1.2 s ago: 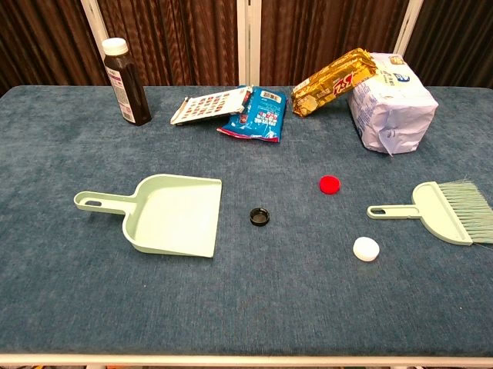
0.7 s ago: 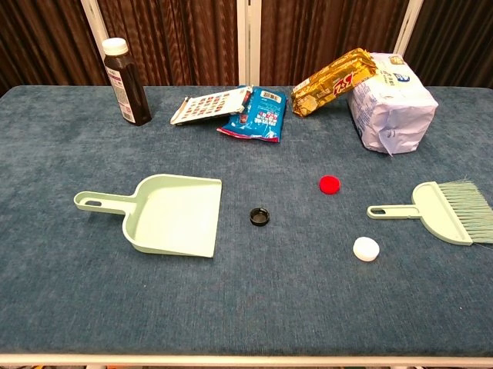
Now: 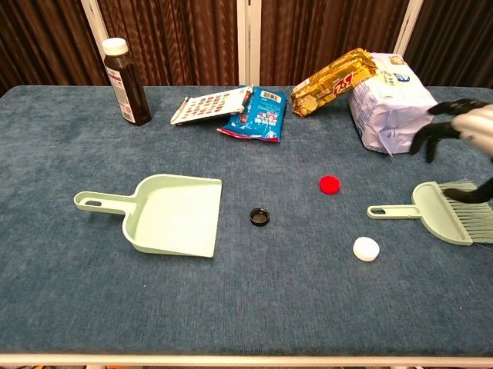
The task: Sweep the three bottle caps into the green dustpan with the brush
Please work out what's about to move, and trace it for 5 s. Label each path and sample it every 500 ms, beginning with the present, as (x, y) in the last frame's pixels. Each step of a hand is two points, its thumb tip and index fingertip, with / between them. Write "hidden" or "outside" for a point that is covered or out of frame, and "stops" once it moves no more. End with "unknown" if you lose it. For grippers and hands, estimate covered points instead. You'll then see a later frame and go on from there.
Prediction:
green hand brush: (445, 212) (445, 212) (445, 212) (446, 213) (449, 186) (453, 140) (458, 116) (456, 125) (458, 129) (451, 138) (381, 167)
left robot hand: outside outside outside outside outside outside (66, 205)/(81, 173) (92, 217)/(102, 194) (102, 214)/(107, 195) (106, 211)/(109, 191) (107, 211)/(112, 192)
right robot hand: (445, 192)/(429, 160) (401, 214)/(383, 191) (397, 221)/(382, 200) (397, 223)/(384, 205) (402, 191)/(390, 172) (408, 138)/(396, 118) (416, 110)/(405, 90) (414, 118)/(404, 98) (414, 122)/(404, 102) (408, 131)/(398, 112) (341, 157)/(329, 139)

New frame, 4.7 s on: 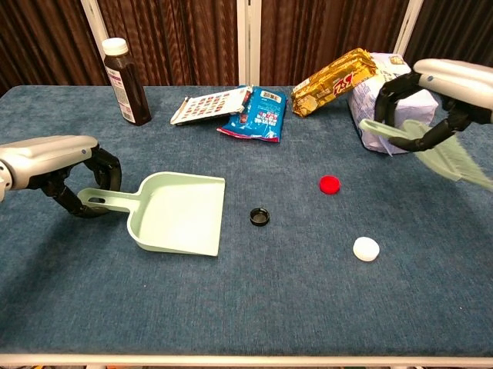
green dustpan: (167, 212) (169, 214) (173, 213) (182, 217) (190, 218) (190, 218) (196, 220) (198, 219) (200, 216) (197, 212) (196, 211)
green hand brush: (435, 149) (345, 178) (279, 195) (306, 197) (355, 221) (312, 214) (250, 197) (199, 181) (213, 159) (339, 180) (387, 201)
red bottle cap: (330, 184) (330, 184) hidden (254, 213) (256, 213) (256, 213) hidden (215, 221) (201, 217) (197, 213) (196, 211)
black bottle cap: (260, 217) (260, 217) (260, 217) (249, 224) (244, 228) (244, 228) (246, 228) (202, 234) (185, 232) (180, 228) (178, 227)
white bottle cap: (366, 249) (366, 249) (366, 249) (366, 249) (366, 249) (330, 243) (267, 231) (221, 239) (203, 239) (198, 236) (196, 235)
left robot hand: (106, 211)/(110, 191) (108, 211)/(112, 193) (112, 208)/(118, 191) (121, 211)/(127, 193) (129, 211)/(135, 192) (129, 211)/(135, 193) (135, 212)/(140, 194) (137, 213)/(142, 194) (139, 208)/(145, 187) (135, 196)/(148, 167) (93, 162)/(108, 126)
right robot hand: (391, 140)/(379, 121) (308, 168)/(296, 151) (241, 181)/(229, 162) (272, 177)/(259, 157) (317, 204)/(307, 182) (273, 196)/(266, 174) (211, 174)/(204, 151) (163, 157)/(157, 133) (181, 140)/(174, 115) (298, 177)/(284, 159) (366, 189)/(342, 157)

